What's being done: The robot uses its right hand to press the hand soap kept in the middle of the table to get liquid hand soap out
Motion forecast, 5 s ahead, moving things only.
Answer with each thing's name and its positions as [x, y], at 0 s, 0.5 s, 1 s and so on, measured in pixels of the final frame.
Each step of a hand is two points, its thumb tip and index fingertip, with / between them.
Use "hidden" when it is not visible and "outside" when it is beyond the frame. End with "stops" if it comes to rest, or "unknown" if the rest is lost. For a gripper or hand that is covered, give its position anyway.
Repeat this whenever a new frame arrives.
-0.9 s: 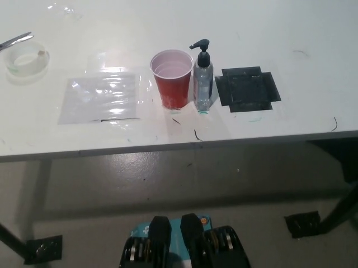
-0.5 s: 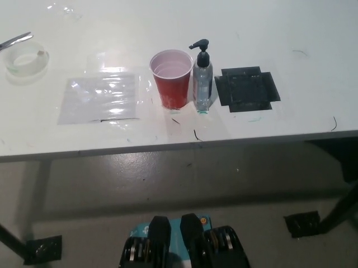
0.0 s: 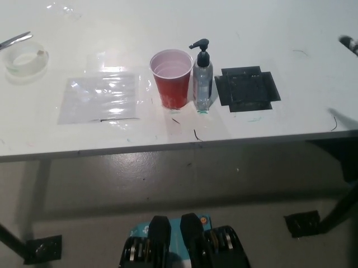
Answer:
right robot hand: [340, 39]/[357, 0] [265, 41]/[294, 0] [236, 59]/[242, 0] [210, 69]/[201, 0] [185, 74]/[169, 3] [189, 85]/[168, 20] [195, 96]/[171, 35] [198, 99]/[169, 44] [200, 99]/[169, 46] [194, 101]/[168, 45] [192, 101]/[168, 44]

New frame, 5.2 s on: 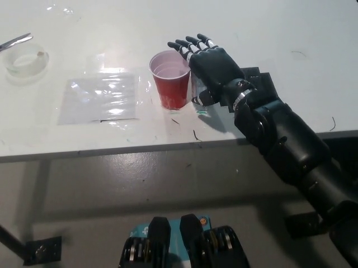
right robot hand: [192, 100]/[168, 44] [196, 99]/[170, 44] [192, 99]/[168, 43] [192, 99]/[169, 42] [194, 99]/[171, 42] [197, 92]/[173, 33] [191, 67]/[167, 3] [230, 33]/[228, 0] [290, 69]/[309, 0] [323, 119]/[352, 59] [339, 138]/[357, 84]

